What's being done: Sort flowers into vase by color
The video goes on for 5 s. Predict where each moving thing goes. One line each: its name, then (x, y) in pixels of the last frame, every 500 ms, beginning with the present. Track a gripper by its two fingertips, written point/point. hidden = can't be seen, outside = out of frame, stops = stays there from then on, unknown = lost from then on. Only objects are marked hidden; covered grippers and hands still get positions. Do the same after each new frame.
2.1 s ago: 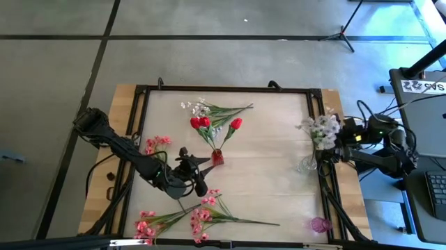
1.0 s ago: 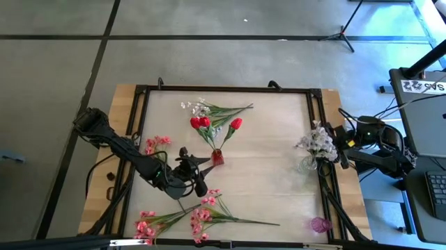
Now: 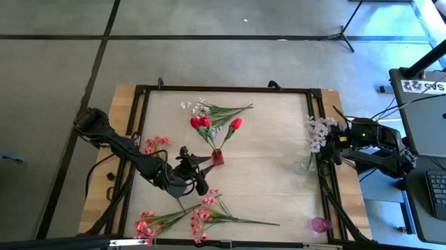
white flower bunch: (318, 138) (314, 140) (311, 141) stops
robot's right gripper: (312, 150)/(312, 145) (312, 153)/(312, 148) (323, 156)/(323, 153) (320, 162)/(320, 159) (322, 148)/(323, 143) (317, 158)/(317, 151) (330, 165)/(326, 159) (343, 178)/(339, 175) (355, 185)/(354, 185) (326, 174)/(322, 170) (315, 157)/(312, 149)

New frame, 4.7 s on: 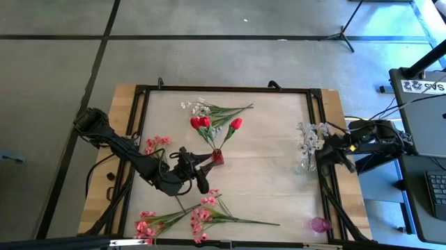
clear glass vase: (307, 165) (305, 165) (305, 165) (305, 164) (304, 163) (304, 161) (299, 160) (291, 160) (283, 159) stops
white flower bunch: (310, 140) (309, 141) (308, 143) (308, 142) (308, 142) (307, 141) (305, 138) (300, 135) (295, 135) (288, 136) (281, 136)
robot's right gripper: (319, 164)/(315, 158) (312, 158)/(309, 148) (310, 160)/(307, 150) (308, 157)/(306, 149) (307, 154)/(307, 153) (306, 151)/(306, 151) (303, 146)/(303, 146) (295, 145)/(295, 145) (288, 144)/(288, 143) (287, 149)/(287, 144) (296, 149)/(293, 138)

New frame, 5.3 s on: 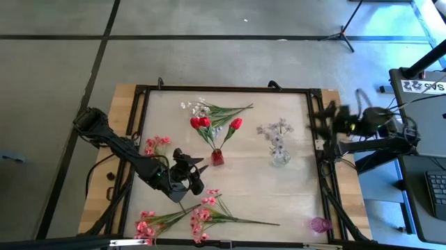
white flower bunch: (220, 119) (220, 119) (220, 119) (220, 119) (220, 119) (220, 119) (220, 120) (226, 113) (233, 116) (234, 117) (233, 113)
pinkish-white flower bunch: (213, 109) (213, 109) (213, 109) (213, 109) (213, 109) (213, 109) (213, 110) (223, 104) (233, 106) (235, 107) (230, 108)
robot's right gripper: (305, 125)/(306, 115) (284, 101)/(291, 92) (257, 83)/(262, 76) (247, 76)/(253, 71) (238, 95)/(242, 88) (233, 111)/(234, 103) (233, 120)/(234, 113) (238, 117)/(238, 116) (252, 121)/(252, 119) (237, 125)/(237, 117) (235, 130)/(235, 126)

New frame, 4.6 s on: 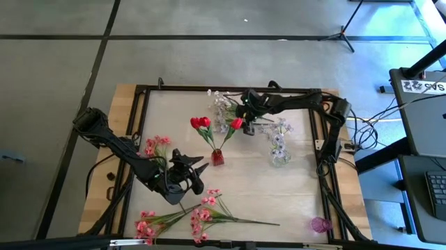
white flower bunch: (234, 117) (233, 112) (232, 108) (231, 103) (239, 112) (242, 116) (242, 116) (242, 113) (240, 97) (246, 85) (252, 74)
pinkish-white flower bunch: (235, 107) (228, 108) (222, 108) (215, 109) (235, 108) (242, 108) (242, 108) (241, 109) (235, 110) (230, 109) (225, 108)
robot's right gripper: (236, 128)/(237, 120) (235, 129)/(234, 126) (227, 118)/(227, 118) (233, 103)/(233, 103) (251, 114)/(251, 107) (253, 122)/(253, 115) (251, 127)/(250, 122) (247, 128)/(247, 128) (248, 99)/(248, 98) (258, 91)/(258, 91) (260, 80)/(260, 80)

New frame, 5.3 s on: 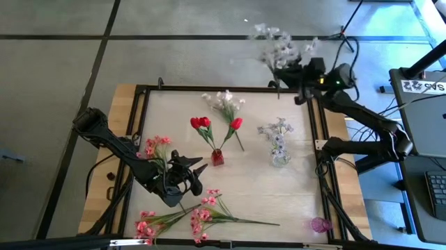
white flower bunch: (282, 56) (298, 67) (315, 104) (313, 135) (310, 140) (310, 137) (316, 129) (314, 130) (285, 182) (261, 203) (249, 200)
robot's left gripper: (203, 159)/(208, 164) (203, 158)/(207, 164) (204, 152)/(209, 158) (205, 148)/(210, 153) (205, 145)/(210, 150) (210, 148)/(215, 154) (223, 169)/(224, 179) (232, 183)/(231, 192) (255, 184)/(256, 194) (262, 196)/(262, 206) (266, 195)/(265, 204)
robot's right gripper: (274, 70)/(274, 69) (291, 80)/(291, 80) (318, 118)/(317, 117) (302, 143)/(301, 142) (290, 148)/(290, 147) (297, 144)/(297, 143) (309, 137)/(309, 136) (301, 139)/(301, 139) (281, 193)/(281, 192) (263, 200)/(263, 200) (252, 197)/(252, 197)

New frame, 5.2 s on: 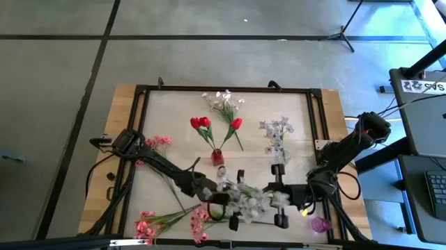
white flower bunch: (246, 199) (248, 197) (246, 190) (256, 189) (256, 192) (271, 187) (288, 162) (304, 137) (302, 134) (292, 135) (290, 135)
robot's left gripper: (264, 199)/(263, 209) (266, 191)/(266, 200) (267, 191)/(267, 192) (257, 201)/(257, 201) (253, 204)/(253, 205) (247, 206)/(247, 213) (246, 207)/(246, 214) (247, 204)/(247, 212) (247, 205)/(247, 212) (241, 205)/(241, 213) (224, 208)/(223, 216)
robot's right gripper: (253, 196)/(253, 195) (255, 198)/(255, 197) (253, 191)/(253, 189) (251, 202)/(252, 191) (245, 203)/(245, 198) (258, 200)/(258, 199) (294, 161)/(294, 160) (292, 142)/(292, 141) (287, 145)/(288, 144) (287, 152)/(294, 144) (295, 146)/(300, 136)

